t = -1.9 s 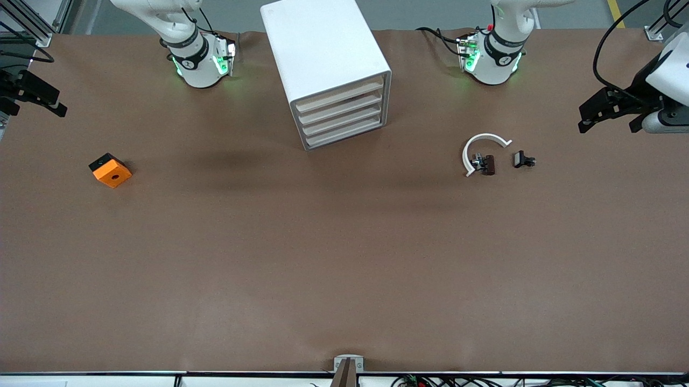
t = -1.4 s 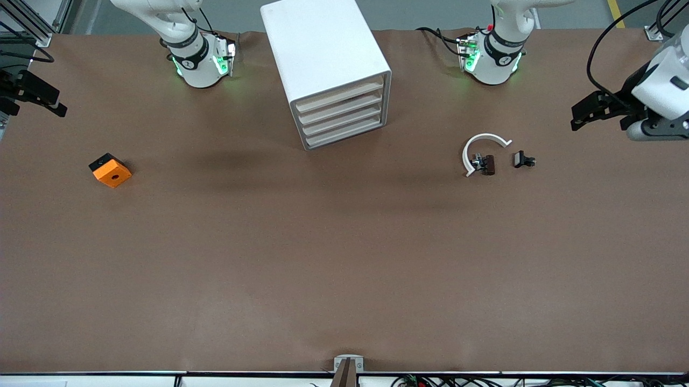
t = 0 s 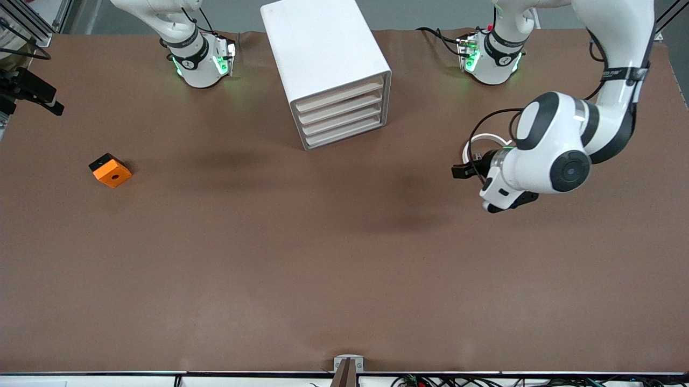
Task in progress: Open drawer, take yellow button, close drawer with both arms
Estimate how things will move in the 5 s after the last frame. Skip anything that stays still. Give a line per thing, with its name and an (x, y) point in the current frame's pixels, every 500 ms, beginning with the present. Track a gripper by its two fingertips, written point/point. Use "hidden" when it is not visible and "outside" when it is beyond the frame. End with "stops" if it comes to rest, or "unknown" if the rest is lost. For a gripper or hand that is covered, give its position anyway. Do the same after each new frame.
robot's left gripper: (456, 168)/(486, 159) (425, 163)/(449, 143) (410, 148)/(426, 123) (396, 128)/(408, 103) (390, 113)/(398, 92) (385, 104)/(390, 88) (381, 96)/(383, 86) (376, 91)/(379, 82) (374, 87)/(376, 79) stops
robot's right gripper: (16, 110)/(60, 112) (13, 110)/(58, 112) (13, 115)/(58, 116) (24, 132)/(67, 134) (26, 136)/(69, 138) (41, 160)/(82, 162) (43, 164)/(83, 167) (43, 165)/(84, 167) (44, 165)/(84, 168) (46, 165)/(85, 170) (39, 169)/(79, 178)

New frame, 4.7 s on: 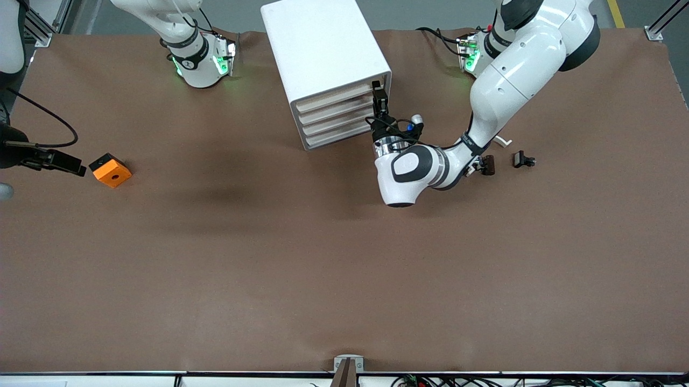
white top drawer: (326, 56) (326, 56) (332, 70) (339, 83) (346, 97) (351, 103) (353, 107) (352, 110) stops
yellow button with black body: hidden hidden (353, 85) (360, 95) (367, 106) (372, 113) (374, 115) (373, 119) (367, 124) stops
robot's left gripper: (375, 84)/(375, 81) (375, 84)/(375, 82) (379, 93)/(379, 90) (387, 106)/(387, 103) (394, 119)/(395, 116) (400, 125)/(401, 122) (403, 127)/(404, 124) (407, 132)/(409, 125) (417, 139)/(421, 122) (418, 138)/(422, 121) (420, 138)/(428, 118)
robot's right gripper: (43, 166)/(82, 172) (48, 168)/(85, 180) (113, 156)/(143, 179) (170, 136)/(193, 165) (260, 104)/(276, 135) (304, 99)/(318, 128) (336, 106)/(347, 136) (351, 103)/(362, 132) (364, 103)/(375, 131) (363, 107)/(374, 134) (360, 110)/(372, 137)

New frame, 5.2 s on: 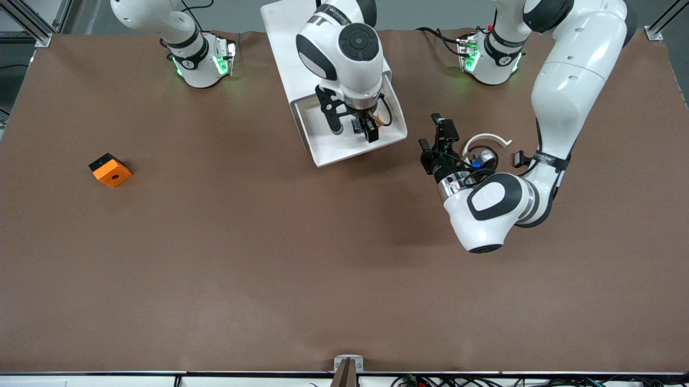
white top drawer: (348, 112) (348, 112) (348, 112) (348, 112) (348, 112) (348, 112) (348, 112) (348, 112) (347, 109) (344, 102) (340, 93)
yellow button with black body: (367, 124) (367, 124) (366, 129) (338, 145) (287, 162) (231, 176) (175, 191) (149, 200) (139, 206) (143, 209) (145, 211)
robot's left gripper: (422, 137)/(434, 114) (428, 140)/(447, 114) (430, 167)/(455, 144) (425, 188)/(453, 169) (408, 196)/(438, 180) (391, 190)/(422, 177) (385, 182)/(416, 170) (376, 176)/(405, 163) (365, 166)/(394, 154) (355, 157)/(383, 144) (344, 144)/(372, 132)
robot's right gripper: (356, 109)/(369, 136) (351, 107)/(362, 134) (354, 121)/(359, 134) (340, 143)/(346, 157) (260, 163)/(266, 177) (208, 176)/(219, 186) (165, 200)/(178, 203) (127, 212)/(141, 212) (131, 217)/(145, 215) (137, 218)/(150, 216) (136, 220)/(148, 218)

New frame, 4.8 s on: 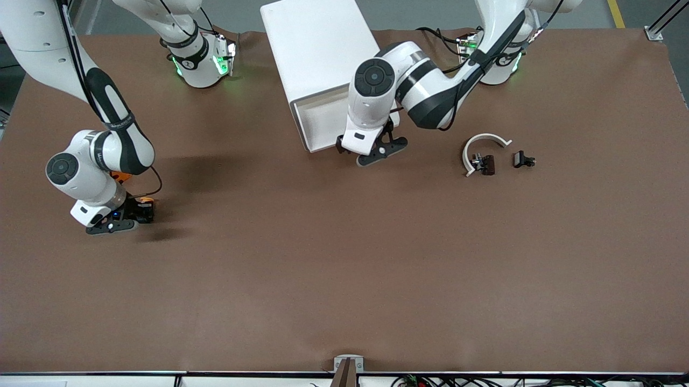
white top drawer: (342, 98) (335, 79) (326, 56) stops
robot's left gripper: (348, 150)/(377, 137) (337, 135)/(364, 122) (331, 124)/(358, 111) (327, 117)/(354, 103) (326, 115)/(352, 101) (324, 116)/(350, 101) (332, 139)/(358, 124) (354, 166)/(380, 150) (408, 190)/(436, 176) (446, 191)/(477, 181) (465, 188)/(498, 181)
robot's right gripper: (136, 220)/(149, 218) (129, 222)/(150, 219) (124, 217)/(152, 213) (119, 193)/(148, 190) (89, 156)/(121, 154) (72, 137)/(109, 141) (47, 134)/(87, 139) (41, 136)/(82, 141) (27, 127)/(72, 133) (22, 122)/(67, 127) (23, 122)/(66, 127)

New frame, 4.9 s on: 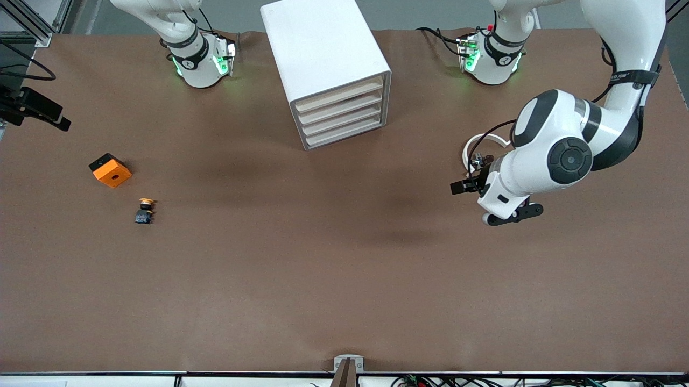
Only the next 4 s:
robot's left gripper: (457, 188)/(489, 181) (491, 185)/(525, 181) (536, 170)/(571, 169) (571, 146)/(610, 144) (581, 125)/(624, 123) (585, 122)/(629, 120) stops
robot's right gripper: (23, 122)/(67, 127) (23, 122)/(67, 126) (23, 123)/(68, 125) (22, 122)/(67, 125) (20, 122)/(65, 124) (24, 115)/(68, 117) (23, 105)/(67, 107) (23, 92)/(67, 95) (24, 103)/(68, 105)

